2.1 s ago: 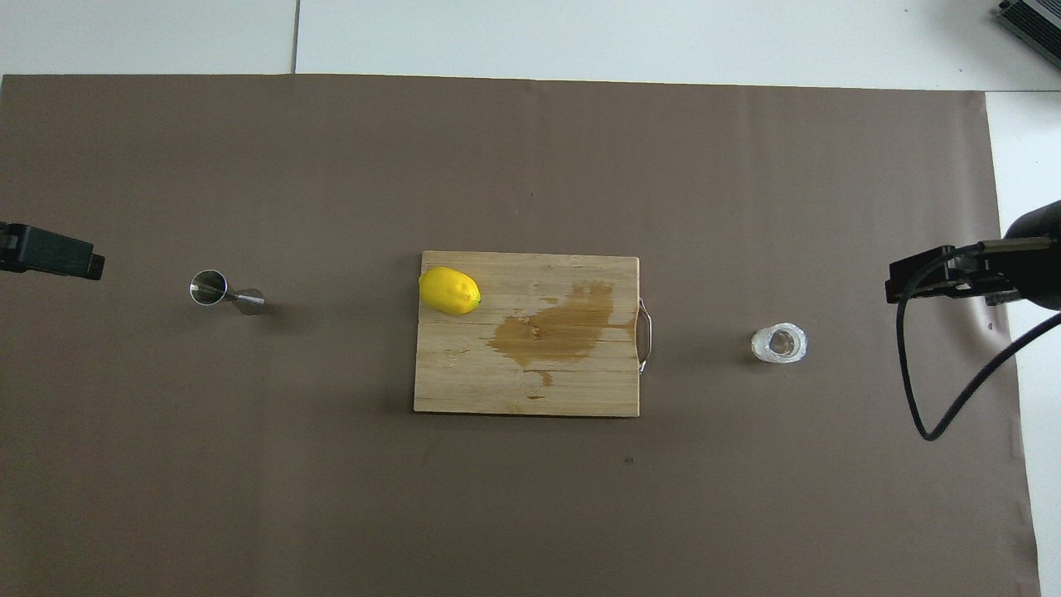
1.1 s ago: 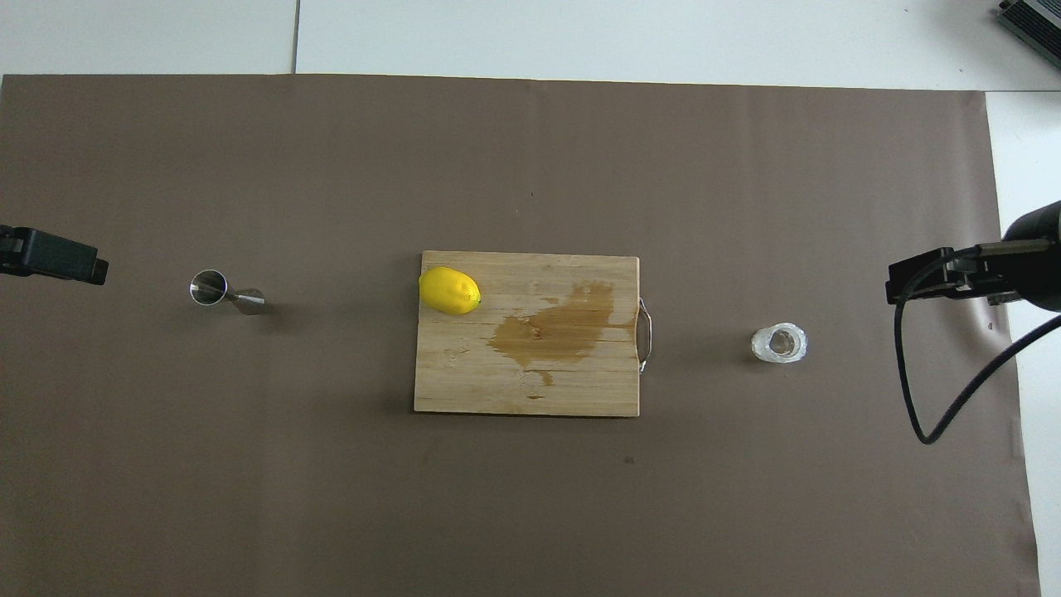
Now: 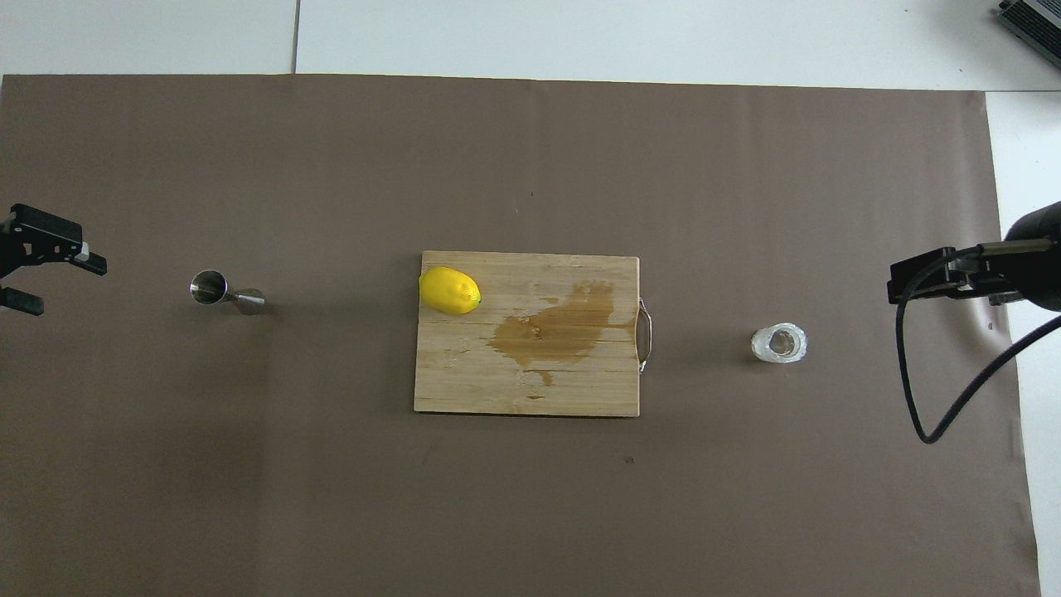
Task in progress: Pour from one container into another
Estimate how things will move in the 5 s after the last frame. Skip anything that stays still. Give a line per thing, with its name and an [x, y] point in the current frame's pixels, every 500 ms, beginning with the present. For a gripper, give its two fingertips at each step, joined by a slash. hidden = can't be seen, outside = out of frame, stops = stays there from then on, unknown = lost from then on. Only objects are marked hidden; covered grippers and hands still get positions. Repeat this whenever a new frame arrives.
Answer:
robot's left gripper: [92, 264]/[31, 303] [92, 237]/[61, 304] [104, 237]/[97, 306] [147, 258]/[146, 321] [169, 267]/[170, 328] [191, 257]/[192, 317] [208, 252]/[211, 312] [210, 252]/[214, 313] [211, 253]/[216, 313] [215, 257]/[220, 307] [217, 259]/[221, 305]

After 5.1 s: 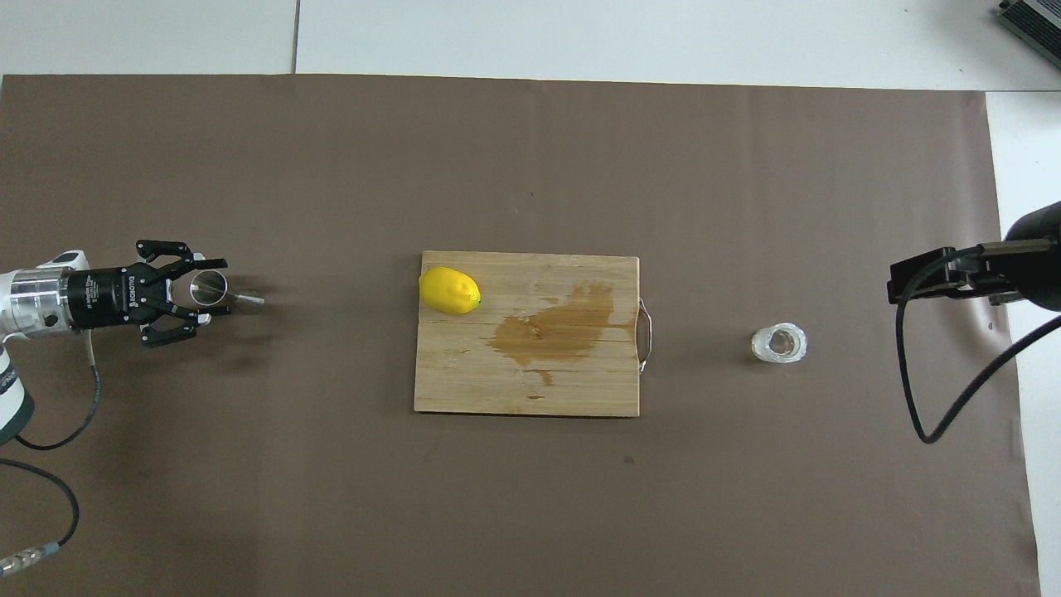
steel jigger: [224, 294] [225, 290] [223, 287] [219, 274] [252, 261] [323, 256] [408, 268] [478, 286] [528, 305] [542, 316] [549, 323]
robot's left gripper: [217, 260]/[221, 304] [221, 267]/[224, 296] [220, 264]/[223, 293] [215, 244]/[219, 273] [248, 225]/[251, 257] [333, 228]/[339, 260] [455, 247]/[467, 277] [516, 267]/[532, 295] [527, 280]/[542, 307] [548, 299]/[563, 325] [548, 304]/[563, 329]
robot's right gripper: [992, 292]/[897, 291] [992, 292]/[897, 291] [992, 292]/[897, 291] [992, 292]/[897, 291] [992, 292]/[897, 291] [992, 292]/[897, 291] [992, 292]/[897, 291] [992, 292]/[897, 291] [992, 292]/[897, 291] [987, 294]/[894, 299] [984, 297]/[894, 314]

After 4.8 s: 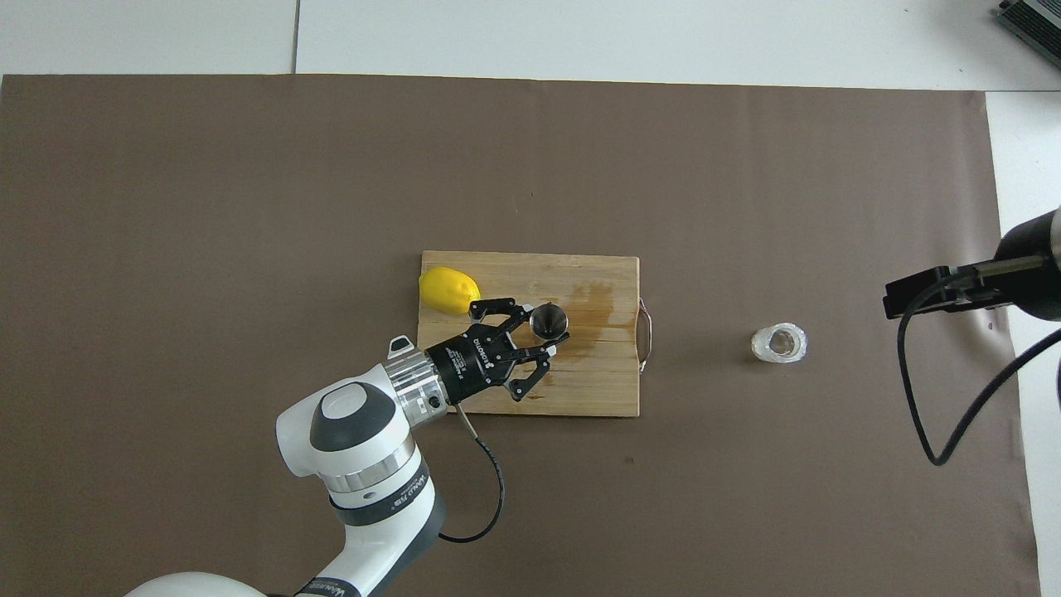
robot's left gripper: [546, 302]/[561, 327] [549, 306]/[564, 331] [548, 306]/[564, 332] [529, 295]/[561, 348] [520, 293]/[553, 345] [519, 291]/[551, 345] [513, 294]/[539, 351] [495, 289]/[516, 349] [432, 277]/[442, 341] [311, 243]/[305, 314] [241, 201]/[216, 271]
robot's right gripper: [985, 297]/[894, 310] [980, 298]/[891, 318] [972, 296]/[887, 324] [964, 293]/[887, 333] [946, 293]/[889, 350] [909, 294]/[880, 366] [869, 305]/[861, 377] [842, 313]/[846, 380] [822, 312]/[829, 374] [814, 313]/[820, 373] [800, 321]/[806, 378]

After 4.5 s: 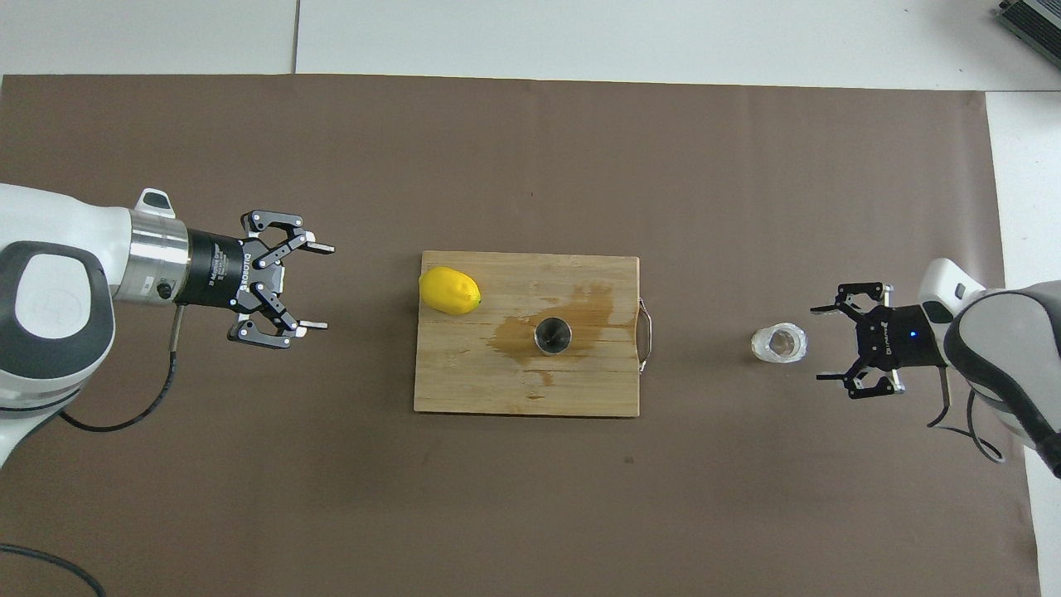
small clear glass: [779, 343] [779, 343] [779, 343] [779, 343] [779, 343] [777, 345] [773, 349] [763, 342] [718, 319] [667, 302] [628, 308]
robot's left gripper: [319, 246]/[314, 316] [244, 202]/[221, 273] [212, 194]/[160, 250] [176, 183]/[100, 210] [155, 209]/[69, 206] [152, 222]/[65, 216] [142, 238]/[51, 227] [128, 258]/[34, 246] [126, 278]/[31, 267] [119, 281]/[23, 270] [111, 287]/[15, 274]
robot's right gripper: [814, 313]/[820, 373] [800, 320]/[807, 378] [781, 321]/[787, 378] [773, 326]/[778, 383] [773, 326]/[777, 383] [768, 333]/[770, 368] [764, 334]/[766, 363] [745, 320]/[745, 350] [712, 306]/[709, 338] [669, 292]/[663, 325] [632, 297]/[624, 331]

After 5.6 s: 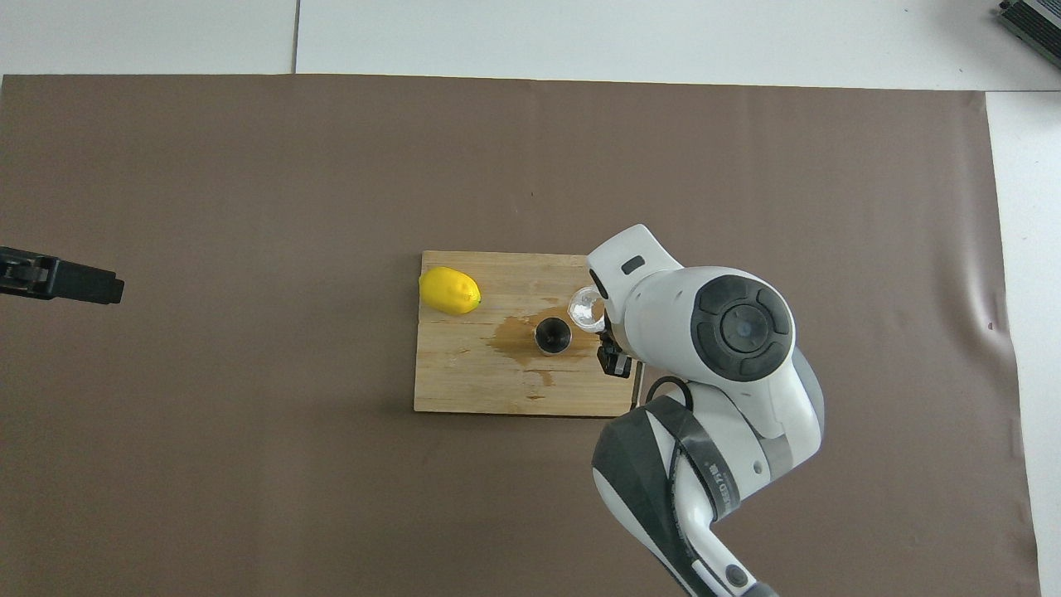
robot's right gripper: [613, 293]/[606, 328] [607, 299]/[604, 334] [604, 293]/[606, 328] [601, 289]/[605, 323] stops

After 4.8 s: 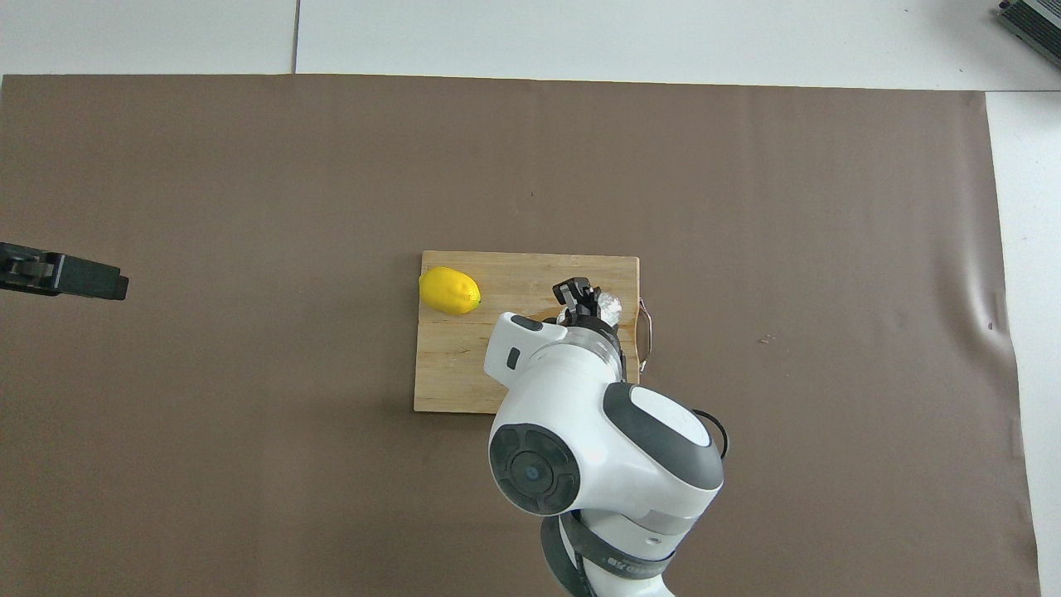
small clear glass: [592, 312] [590, 309] [587, 311] [588, 311] hidden hidden [613, 312] [678, 314] [731, 320] [759, 330] [749, 335]
robot's right gripper: [595, 292]/[610, 323] [594, 288]/[608, 319] [589, 291]/[601, 323] [590, 289]/[599, 323] [595, 286]/[601, 321] [598, 289]/[601, 325] [639, 291]/[638, 327] [687, 298]/[686, 333] [734, 307]/[734, 340] [748, 321]/[748, 353] [749, 327]/[750, 357]

